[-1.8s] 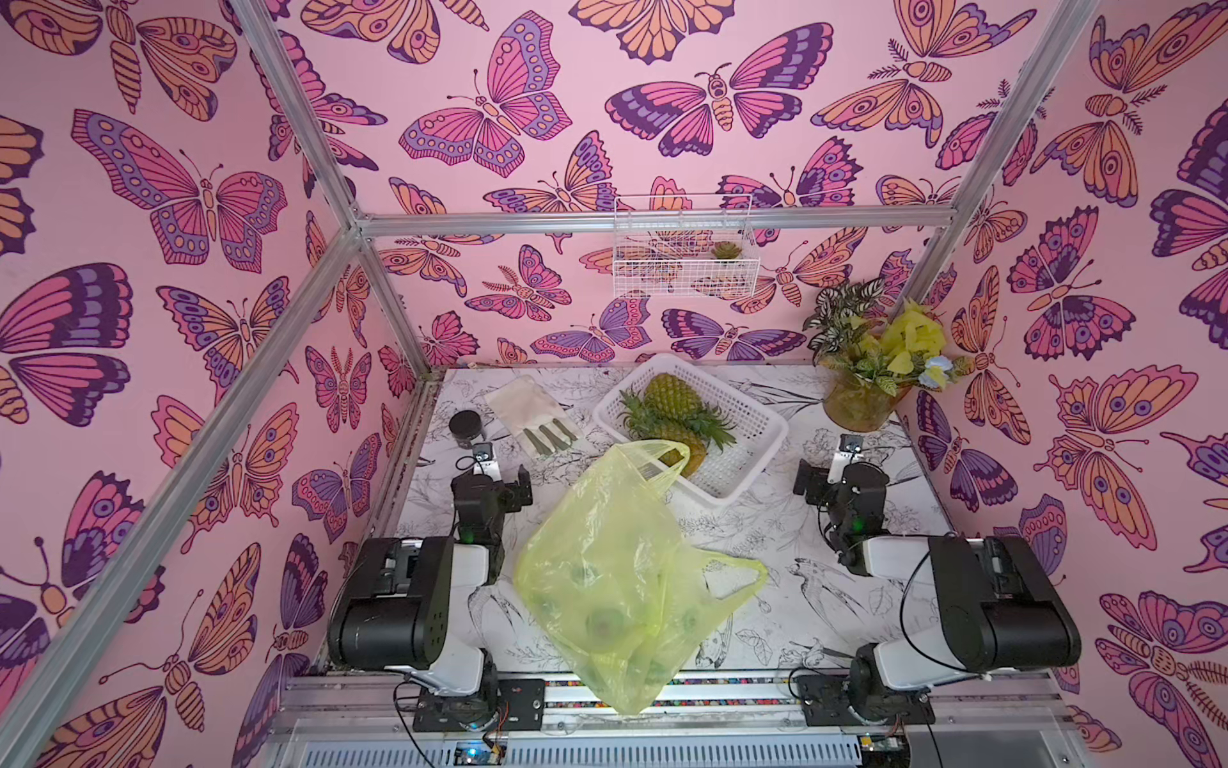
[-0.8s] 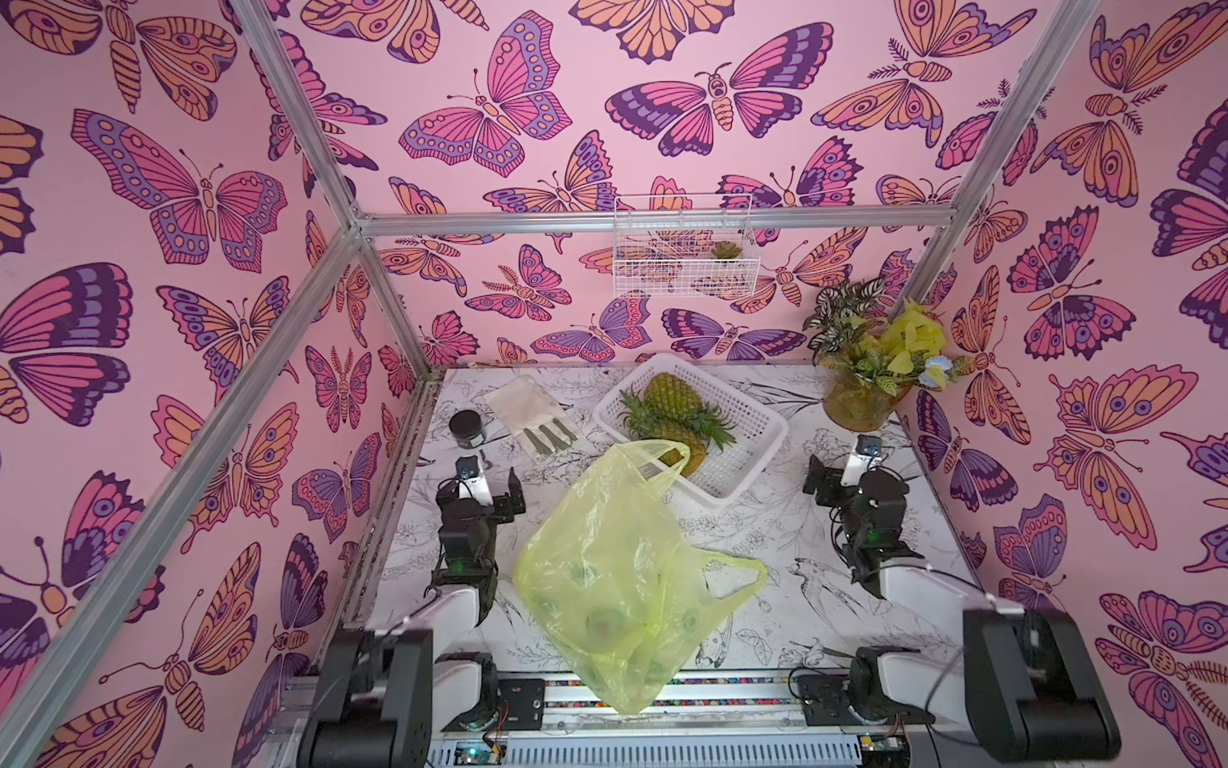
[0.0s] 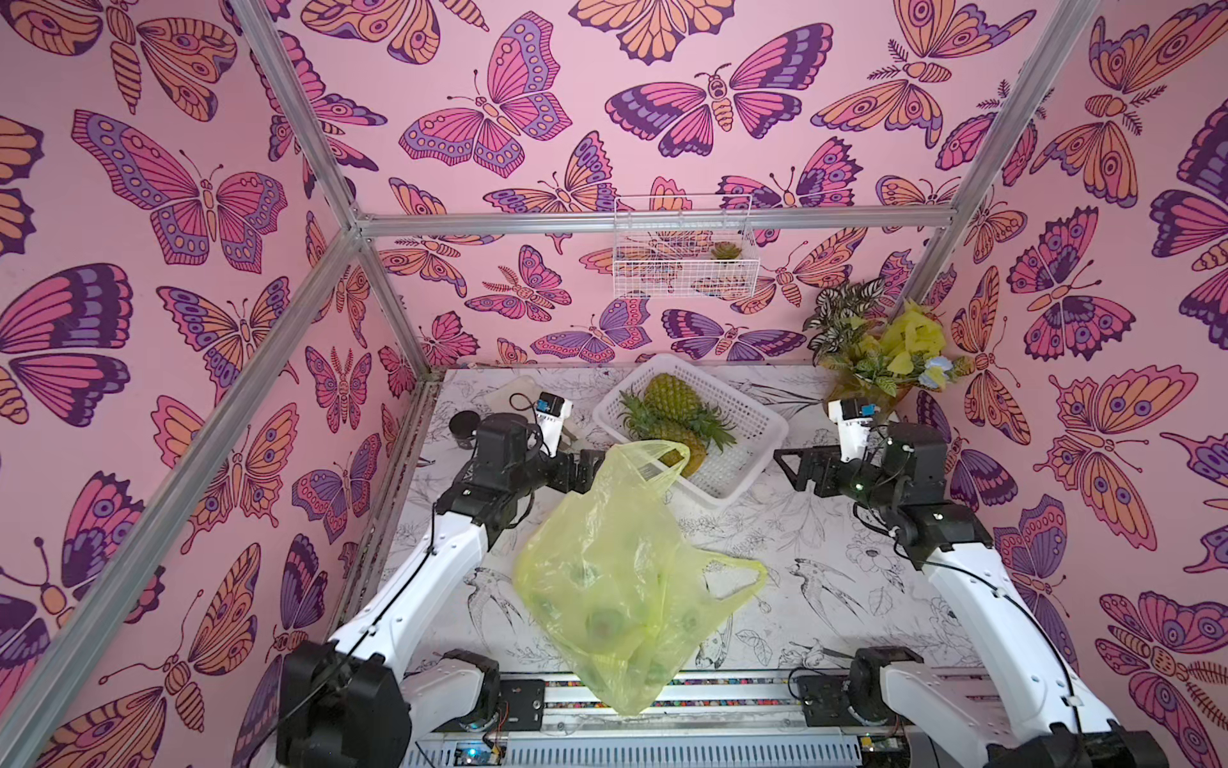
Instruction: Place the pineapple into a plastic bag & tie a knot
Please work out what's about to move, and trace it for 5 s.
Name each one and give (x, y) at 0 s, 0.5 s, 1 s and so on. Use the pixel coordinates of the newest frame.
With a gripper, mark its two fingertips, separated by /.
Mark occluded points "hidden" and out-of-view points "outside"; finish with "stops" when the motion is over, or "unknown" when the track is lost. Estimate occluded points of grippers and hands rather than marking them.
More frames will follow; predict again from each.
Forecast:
yellow-green plastic bag: (620, 580) (619, 579) (615, 574) (611, 567) (611, 561) (603, 545) (609, 541) (605, 531) (571, 504) (577, 510) (582, 512)
robot's left gripper: (561, 440)/(604, 455) (584, 462)/(606, 474) (597, 478)/(597, 478) (601, 455)/(601, 455) (599, 450)/(601, 456) (524, 387)/(568, 403) (589, 480)/(634, 480) (612, 478)/(612, 478) (568, 464)/(569, 464) (575, 468)/(575, 469) (580, 471)/(580, 471)
robot's right gripper: (776, 453)/(811, 450) (775, 464)/(810, 459) (770, 461)/(801, 456) (701, 464)/(726, 450) (675, 441)/(675, 441) (646, 415)/(647, 415) (637, 415)/(638, 415) (648, 426)/(648, 426) (645, 448)/(675, 438) (696, 500)/(721, 484) (657, 484)/(679, 467)

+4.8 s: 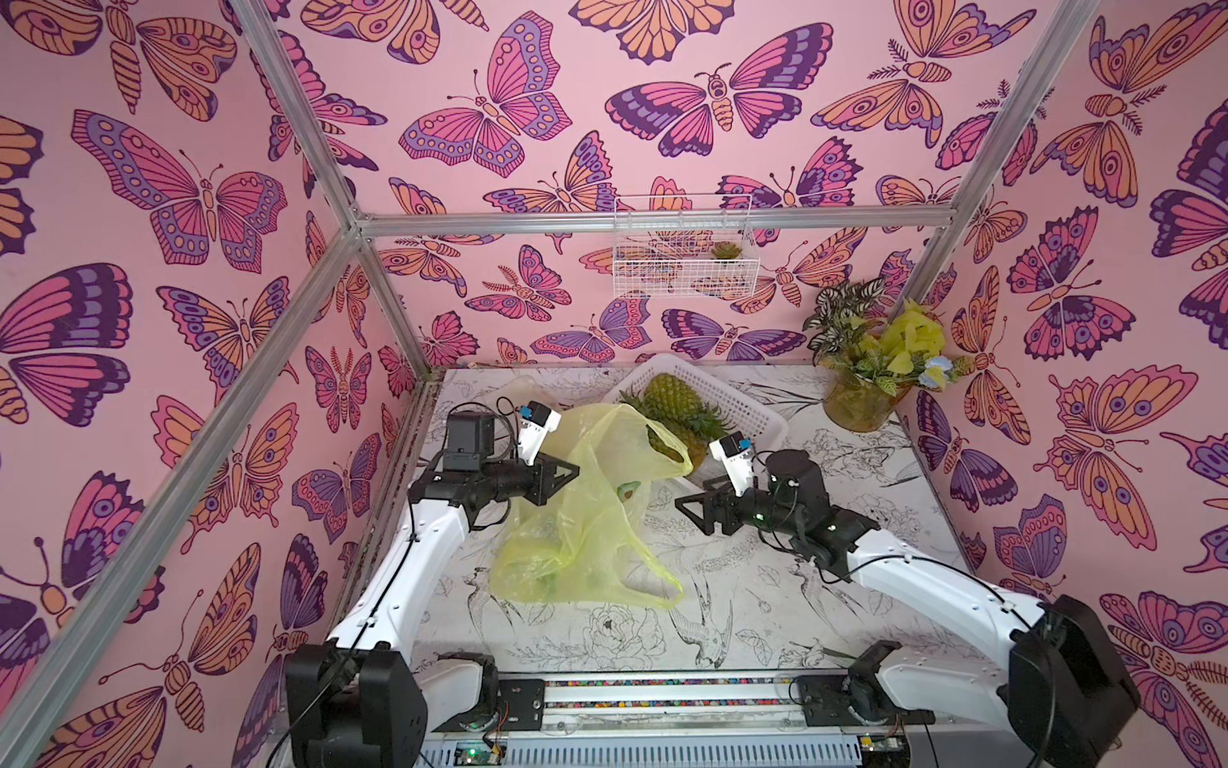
robot's left gripper: (579, 471)/(579, 471) (575, 469)/(579, 470) (568, 484)/(600, 486) (604, 510)/(644, 511) (613, 497)/(641, 498) (604, 485)/(605, 485) (569, 489)/(569, 489) (573, 491)/(573, 491) (576, 492)/(576, 492) (578, 494)/(578, 494) (573, 504)/(574, 504)
robot's right gripper: (676, 503)/(703, 486) (652, 461)/(652, 461) (638, 457)/(638, 457) (638, 459)/(638, 459) (631, 464)/(632, 464) (655, 459)/(656, 458) (648, 458)/(679, 444) (720, 441)/(754, 421) (708, 440)/(736, 416) (702, 441)/(718, 426) (708, 434)/(712, 431)

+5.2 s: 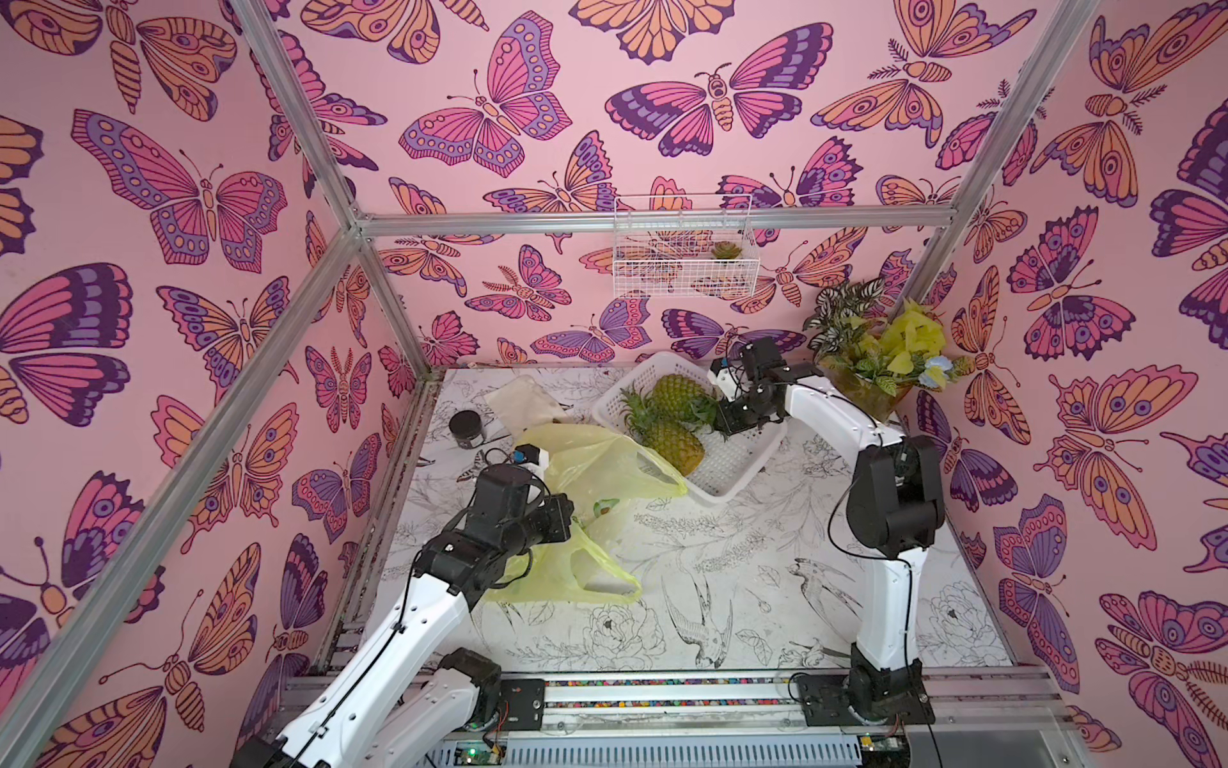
greenish pineapple: (691, 403) (713, 409) (717, 451) (684, 504) (631, 496) (593, 492) (587, 504) (588, 510) (594, 516) (606, 524) (614, 528)
robot's left gripper: (571, 506)/(572, 505) (572, 509)/(573, 509) (577, 515)/(577, 515) (585, 507)/(585, 507) (595, 500)/(595, 500) (602, 496)/(602, 495) (603, 500)/(603, 500) (619, 501)/(619, 501) (615, 509)/(615, 509) (605, 525)/(605, 525) (601, 533)/(601, 533)
robot's right gripper: (714, 426)/(720, 424) (734, 424)/(739, 424) (769, 459)/(774, 458) (731, 527)/(735, 525) (664, 493)/(667, 494) (624, 501)/(626, 501) (626, 517)/(629, 516) (629, 522)/(630, 520) (630, 532)/(645, 521) (674, 539)/(700, 514) (719, 457)/(756, 440)

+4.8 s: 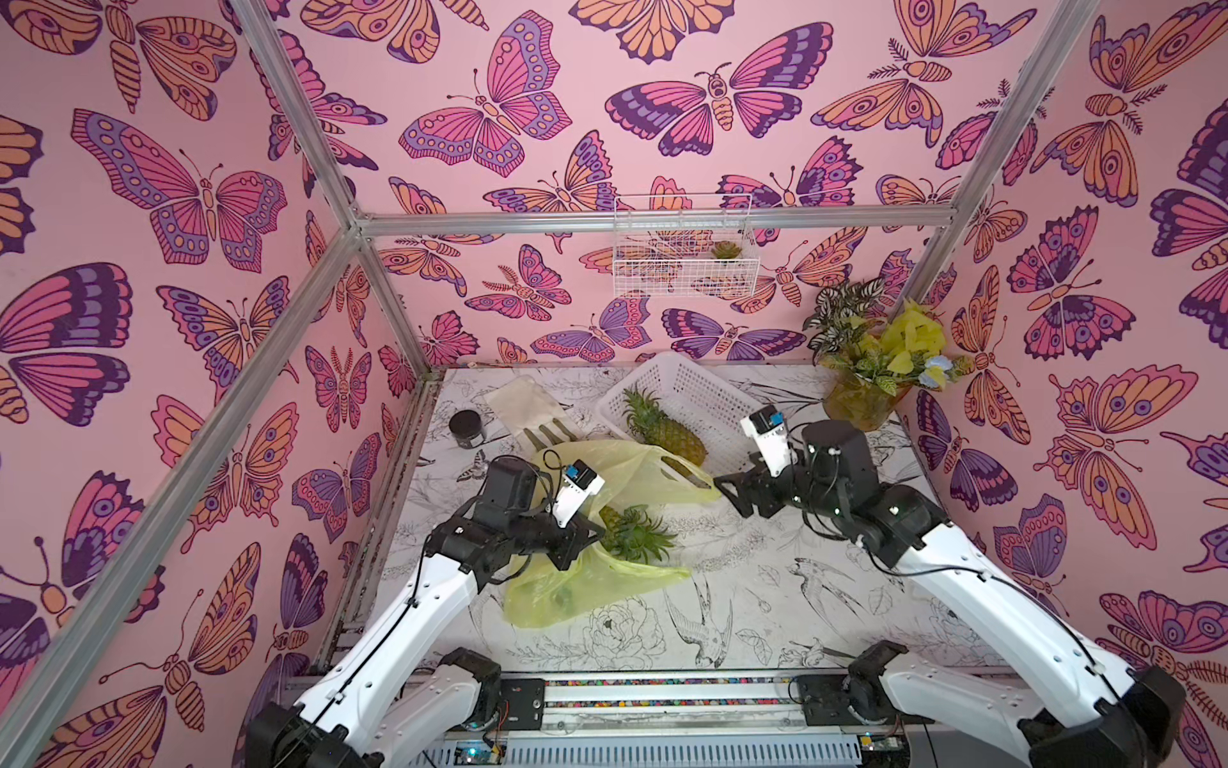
golden pineapple: (668, 434) (668, 434) (668, 434) (667, 434) (664, 432) (675, 407) (677, 413) (685, 420) stops
robot's right gripper: (715, 482)/(749, 460) (687, 430)/(722, 414) (630, 408)/(664, 396) (620, 411)/(644, 404) (634, 392)/(639, 391) (658, 354)/(663, 352) (668, 366)/(673, 364) (680, 400)/(706, 391) (696, 409)/(739, 394) (681, 399)/(724, 388) (681, 399)/(695, 396)

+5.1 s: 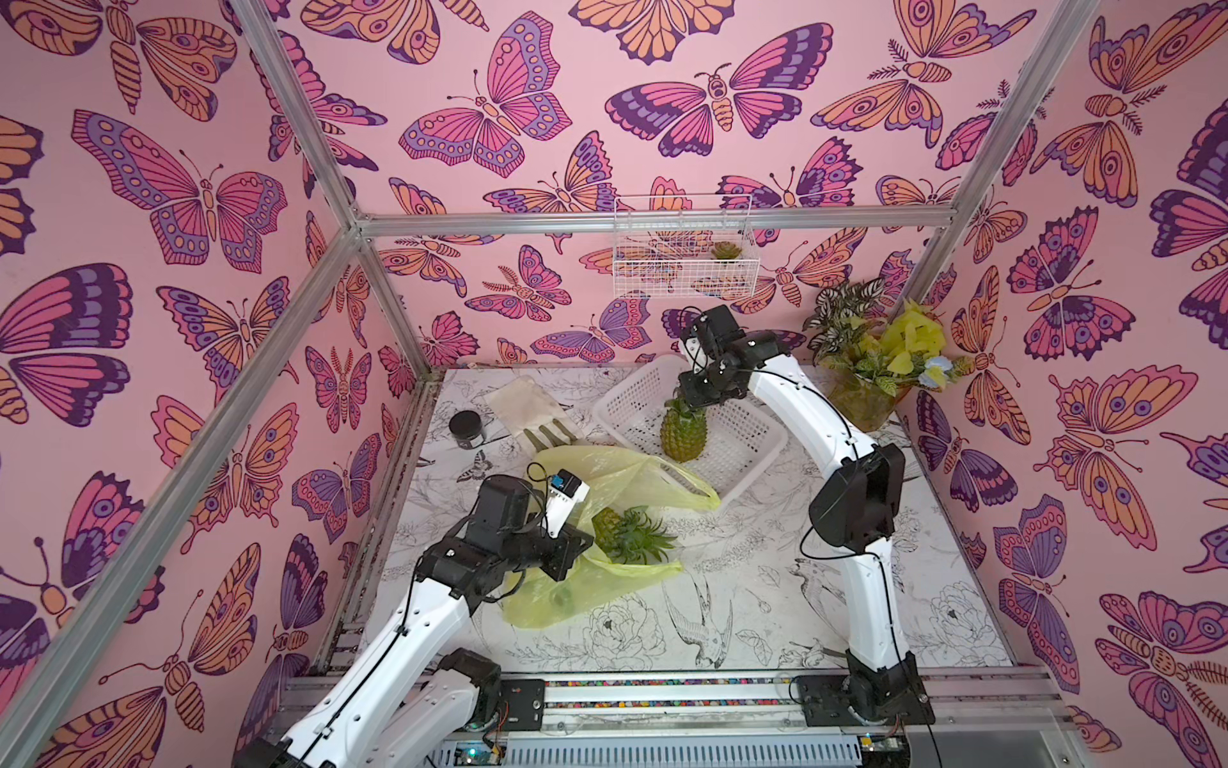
yellow-green plastic bag: (583, 532) (583, 532) (583, 531) (583, 530) (582, 530) (578, 533) (574, 540) (572, 546) (569, 551) stops
greenish pineapple: (614, 530) (614, 530) (614, 530) (614, 530) (614, 530) (605, 539) (584, 562) (574, 576) (567, 586) stops
golden pineapple: (683, 422) (697, 422) (733, 427) (701, 485) (639, 493) (606, 484) (585, 490) (577, 492) stops
robot's left gripper: (591, 540)/(592, 540) (592, 541)/(592, 541) (595, 528)/(595, 528) (598, 516)/(598, 516) (600, 517)/(600, 517) (603, 510)/(603, 510) (604, 508)/(604, 508) (611, 504)/(612, 505) (612, 500)/(612, 500) (610, 511)/(611, 511) (611, 517)/(611, 517)
robot's right gripper: (686, 399)/(691, 398) (701, 399)/(709, 398) (779, 407)/(787, 406) (732, 471)/(737, 472) (674, 467)/(678, 471) (641, 470)/(644, 475) (619, 474)/(621, 479) (591, 480)/(594, 485) (592, 486)/(615, 498) (643, 494)/(674, 491) (648, 461)/(669, 446)

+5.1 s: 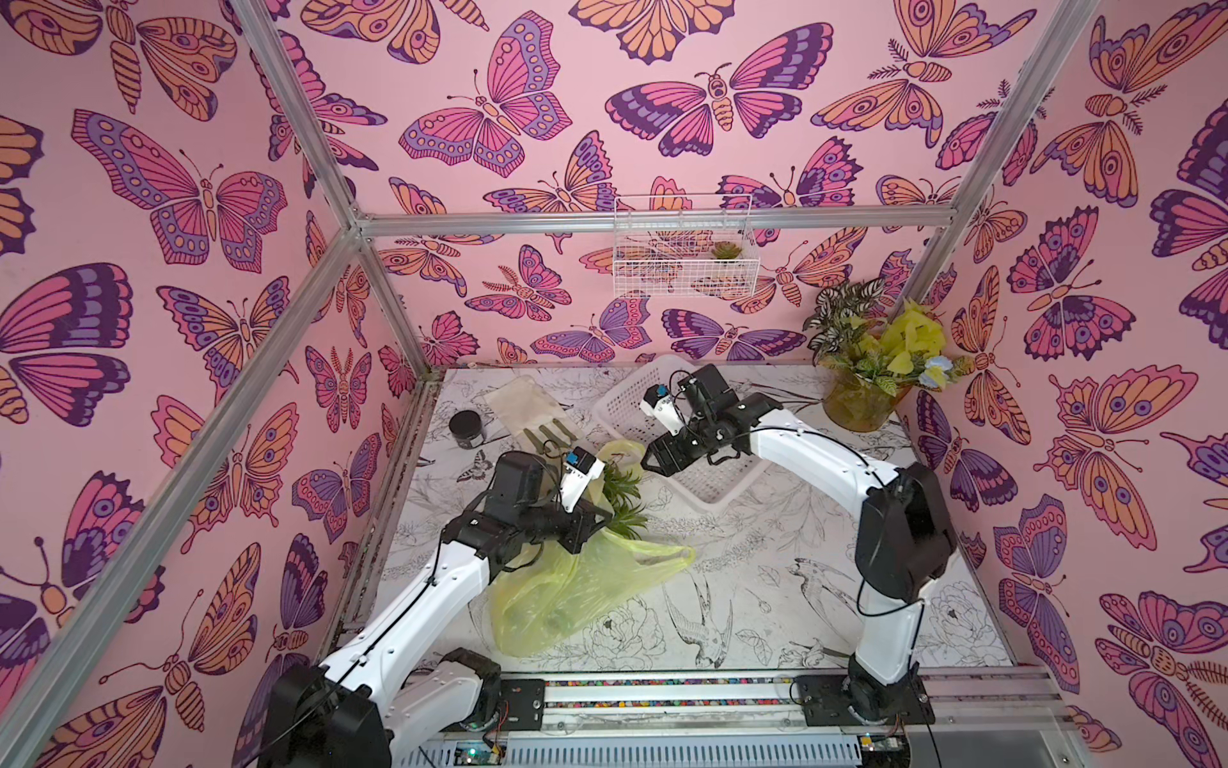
yellow-green plastic bag: (560, 555) (560, 555) (565, 556) (569, 557) (570, 557) (581, 523) (634, 527) (679, 529) (684, 516) (671, 513) (664, 513)
greenish pineapple: (558, 586) (558, 586) (558, 586) (558, 586) (558, 586) (586, 540) (646, 544) (689, 553) (687, 543) (674, 536) (670, 536)
golden pineapple: (578, 501) (578, 501) (578, 501) (578, 501) (578, 501) (593, 493) (656, 511) (706, 523) (704, 515) (687, 509) (681, 511)
white plastic basket: (691, 428) (691, 428) (691, 428) (691, 428) (691, 428) (691, 428) (703, 420) (713, 415) stops
robot's left gripper: (611, 517)/(611, 517) (610, 517)/(611, 517) (604, 480)/(625, 504) (691, 546)/(694, 588) (683, 559)/(683, 569) (616, 486)/(617, 487) (550, 433)/(551, 433) (608, 455)/(609, 456) (614, 403)/(614, 403) (638, 441)/(638, 441) (642, 443)/(642, 444)
robot's right gripper: (642, 465)/(663, 451) (633, 453)/(639, 449) (633, 447)/(634, 447) (635, 446)/(635, 446) (635, 445)/(635, 445) (663, 415)/(664, 415) (715, 391)/(715, 391) (765, 443)/(765, 442) (781, 439)/(782, 439) (776, 428)/(814, 399) (670, 480)/(683, 444)

